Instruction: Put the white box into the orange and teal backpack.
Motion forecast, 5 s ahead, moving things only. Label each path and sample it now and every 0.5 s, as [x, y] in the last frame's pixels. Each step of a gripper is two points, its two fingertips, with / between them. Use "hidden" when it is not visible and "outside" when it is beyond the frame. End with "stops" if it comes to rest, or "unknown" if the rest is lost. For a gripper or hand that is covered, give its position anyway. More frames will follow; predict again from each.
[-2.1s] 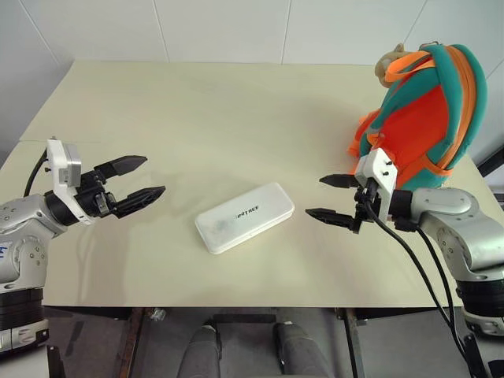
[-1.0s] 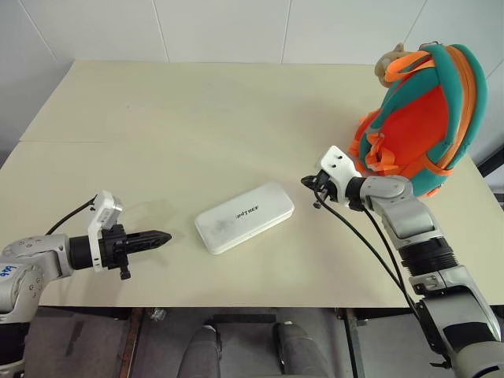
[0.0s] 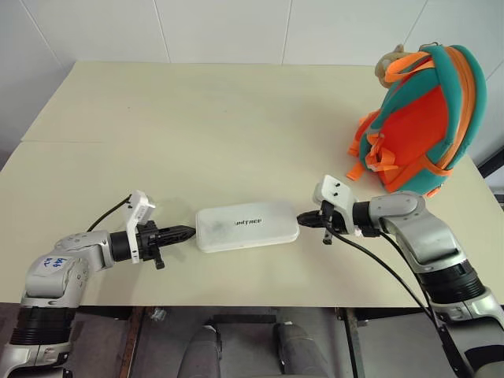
white box: [247, 227] [252, 232] [254, 235] [254, 235] [254, 235] [252, 233] [249, 230] [246, 230] [243, 204] [240, 175] [217, 143]
orange and teal backpack: [423, 122] [423, 122] [423, 122] [423, 122] [423, 122] [423, 122] [423, 122] [423, 122] [423, 122] [417, 118] [399, 112]
beige plush hamster charm: [392, 67] [392, 67] [392, 67] [392, 67] [392, 67] [392, 67] [392, 67] [392, 67] [392, 67] [386, 65] [356, 65]
left gripper: [195, 230]/[196, 232] [195, 226]/[195, 227] [191, 219]/[193, 222] [176, 208]/[187, 220] [198, 226]/[205, 218] [205, 229]/[212, 222] [209, 228]/[217, 223] [211, 230]/[218, 227] [209, 208]/[216, 204] [207, 183]/[214, 179] [188, 156]/[193, 152]
right gripper: [298, 217]/[297, 220] [306, 226]/[306, 228] [315, 227]/[313, 233] [324, 206]/[316, 236] [323, 205]/[314, 235] [323, 199]/[311, 229] [324, 191]/[310, 220] [343, 170]/[319, 193] [372, 130]/[343, 140] [384, 101]/[358, 107] [358, 88]/[341, 91]

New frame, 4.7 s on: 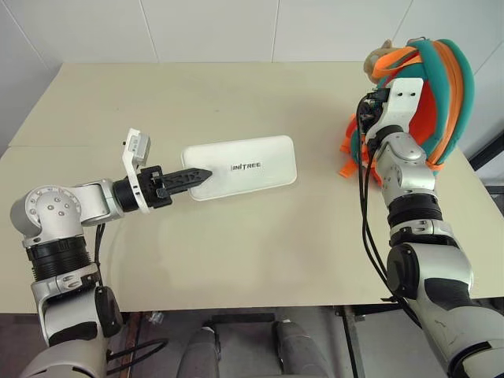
white box: [239, 167] [202, 127] [185, 106] [169, 91] [164, 83] [173, 111] [207, 146] [256, 157] hidden hidden hidden
orange and teal backpack: [413, 115] [389, 110] [341, 133] [303, 152] [309, 156] [313, 158] [312, 159] [308, 158] stops
beige plush hamster charm: [382, 64] [339, 65] [276, 109] [226, 150] [236, 155] [244, 158] [236, 172] [229, 164] [228, 157] [231, 157] [237, 159]
left gripper: [206, 177]/[213, 173] [176, 143]/[180, 139] [159, 122]/[164, 119] [144, 107]/[148, 105] [126, 100]/[133, 105] [128, 120]/[135, 132] [170, 136]/[170, 154] [219, 140]/[214, 159] [261, 148]/[256, 166] [266, 140]/[262, 170] [232, 134]/[239, 168]
right gripper: [387, 94]/[362, 100] [339, 83]/[326, 85] [303, 130]/[295, 132] [281, 173]/[278, 176] [297, 186]/[294, 188] [308, 190]/[305, 192] [301, 195]/[298, 197] [297, 194]/[294, 196] [291, 192]/[288, 195] [287, 192]/[284, 195] [285, 192]/[282, 195]

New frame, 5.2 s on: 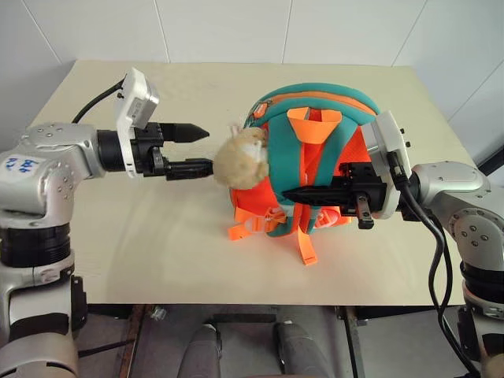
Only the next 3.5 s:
orange and teal backpack: [306, 158] [306, 160] [307, 160] [301, 159] [294, 159] [296, 161] [307, 168] [318, 175]
beige plush hamster charm: [241, 160] [266, 161] [268, 162] [238, 166] [208, 171] [204, 180] [213, 184] [222, 188]
left gripper: [209, 134]/[224, 166] [247, 140]/[257, 181] [258, 147]/[268, 189] [230, 155]/[238, 185] [201, 163]/[208, 182] [194, 171]/[200, 187] [189, 168]/[199, 188] [185, 165]/[198, 190]
right gripper: [285, 192]/[282, 195] [285, 191]/[282, 194] [283, 193]/[280, 195] [280, 196]/[277, 198] [277, 198]/[274, 201] [289, 197]/[284, 206] [321, 192]/[312, 217] [354, 187]/[341, 228]

